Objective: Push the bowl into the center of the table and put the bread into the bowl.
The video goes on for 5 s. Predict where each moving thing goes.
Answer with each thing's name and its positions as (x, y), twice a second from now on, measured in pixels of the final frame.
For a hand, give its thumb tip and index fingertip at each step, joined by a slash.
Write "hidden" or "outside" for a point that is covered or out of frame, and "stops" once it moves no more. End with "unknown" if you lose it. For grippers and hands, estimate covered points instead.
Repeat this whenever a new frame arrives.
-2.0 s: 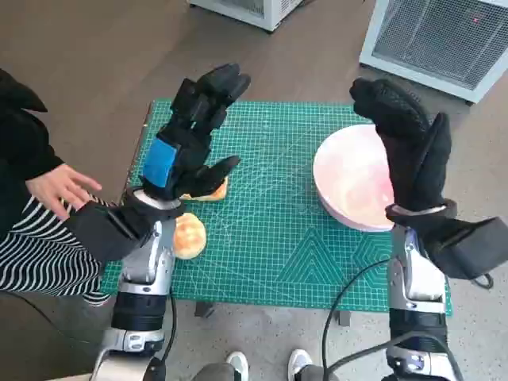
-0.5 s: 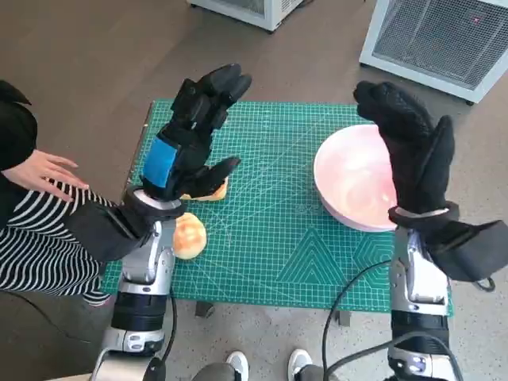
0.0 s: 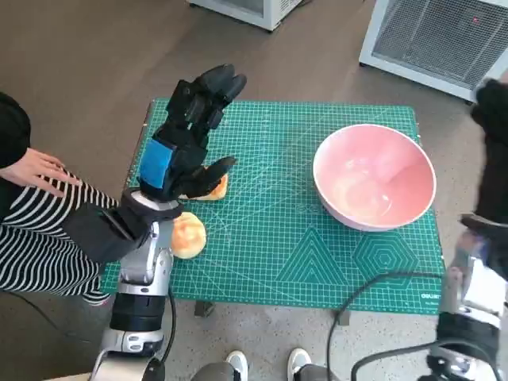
pink bowl: (374, 178) (374, 178) (374, 178) (369, 177) (348, 178) (315, 182) (290, 181) (279, 180) stops
left robot hand: (233, 160)/(230, 67) (235, 162)/(233, 69) (233, 161)/(233, 71) (229, 166)/(227, 76) (223, 171)/(220, 82) (216, 173)/(211, 87) (211, 174)/(202, 87) (209, 176)/(199, 90) (217, 172)/(209, 83) (228, 166)/(221, 73) (239, 164)/(237, 66)
right robot hand: (506, 123)/(491, 83) (506, 155)/(506, 119) (506, 155)/(503, 133) (499, 152)/(470, 137) (472, 144)/(431, 133) (437, 138)/(397, 125) (418, 137)/(377, 120) (411, 123)/(369, 110) (421, 115)/(374, 95) (434, 110)/(383, 80) (428, 132)/(371, 98)
human hand: (62, 195)/(79, 183) (55, 200)/(74, 189) (43, 208)/(58, 197) outside outside outside outside outside outside outside outside

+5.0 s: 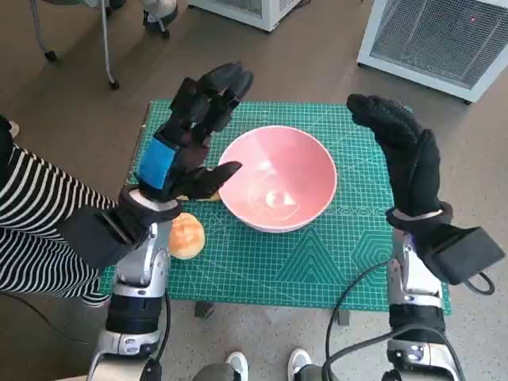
left robot hand: (239, 164)/(237, 66) (244, 170)/(250, 71) (229, 173)/(238, 79) (169, 165)/(176, 83) (166, 174)/(177, 101) (177, 184)/(193, 119) (188, 193)/(205, 134) (190, 206)/(203, 154) (189, 206)/(202, 159) stops
right robot hand: (428, 132)/(371, 98) (421, 132)/(365, 99) (415, 132)/(360, 100) (420, 132)/(365, 100) (421, 131)/(367, 99) (422, 131)/(368, 98) (425, 131)/(371, 98) (431, 132)/(376, 98) stops

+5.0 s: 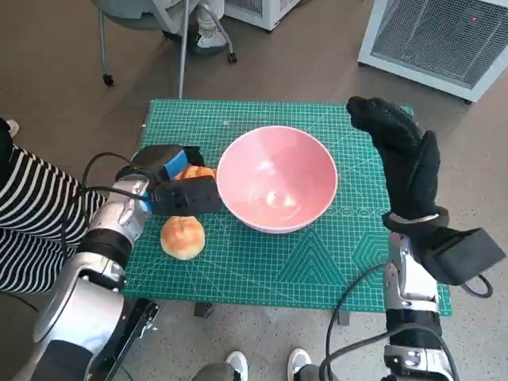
long striped bread: (195, 183) (190, 179) (179, 153) (191, 111) (240, 114) (274, 148) (280, 168) (281, 183) (281, 191) stops
left robot hand: (187, 202)/(201, 160) (183, 198)/(194, 157) (171, 171)/(182, 133) (178, 127)/(196, 85) (220, 126)/(248, 85) (254, 155)/(285, 122) (258, 171)/(294, 138) (257, 182)/(297, 147) (239, 195)/(283, 153) (196, 211)/(241, 156) (154, 227)/(199, 158)
right robot hand: (430, 133)/(375, 99) (429, 133)/(373, 100) (429, 133)/(374, 101) (427, 133)/(373, 100) (426, 133)/(371, 101) (426, 135)/(371, 102) (429, 137)/(374, 104) (433, 140)/(378, 107) (434, 143)/(378, 109) (429, 145)/(374, 111) (424, 147)/(370, 114)

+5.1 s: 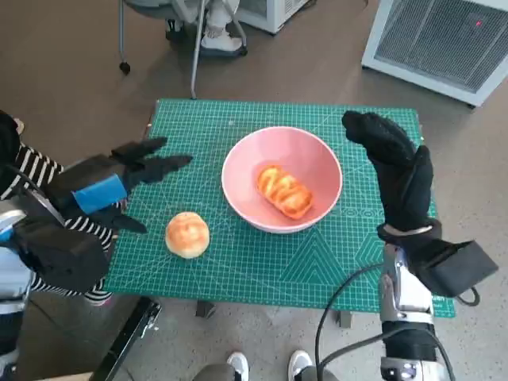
round bread bun: (184, 236) (185, 233) (186, 231) (187, 228) (186, 224) (178, 215) (184, 194) (219, 185) (254, 175) (262, 187) (257, 199)
left robot hand: (145, 230)/(190, 159) (154, 239)/(201, 176) (163, 247)/(211, 194) (172, 252)/(220, 208) (178, 245)/(215, 214) (171, 235)/(204, 208) (177, 215)/(211, 186) (210, 204)/(246, 177) (242, 193)/(281, 169) (257, 195)/(298, 159) (257, 188)/(304, 138)
right robot hand: (423, 148)/(369, 114) (425, 146)/(371, 114) (426, 145)/(372, 113) (428, 144)/(374, 113) (428, 145)/(374, 114) (428, 145)/(374, 114) (431, 145)/(376, 114) (433, 147)/(378, 116) (436, 150)/(381, 118) (442, 152)/(385, 119) (445, 152)/(388, 118)

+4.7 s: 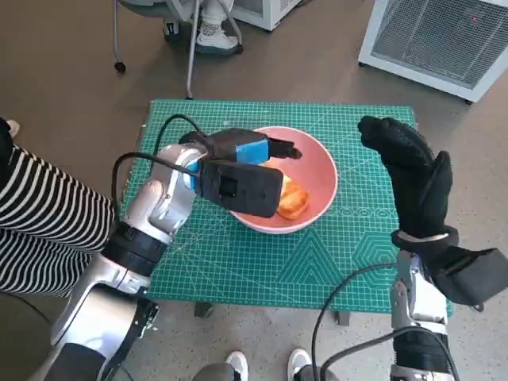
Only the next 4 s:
left robot hand: (258, 198)/(300, 155) (256, 181)/(306, 127) (270, 148)/(262, 52) (247, 137)/(236, 30) (242, 139)/(234, 34) (239, 141)/(233, 37) (239, 143)/(235, 39) (235, 146)/(231, 43) (229, 148)/(224, 48)
right robot hand: (444, 153)/(387, 119) (446, 152)/(389, 117) (455, 138)/(395, 101) (464, 121)/(402, 79) (466, 109)/(401, 67) (465, 101)/(400, 60) (461, 99)/(397, 60) (456, 98)/(395, 63) (453, 98)/(394, 64)

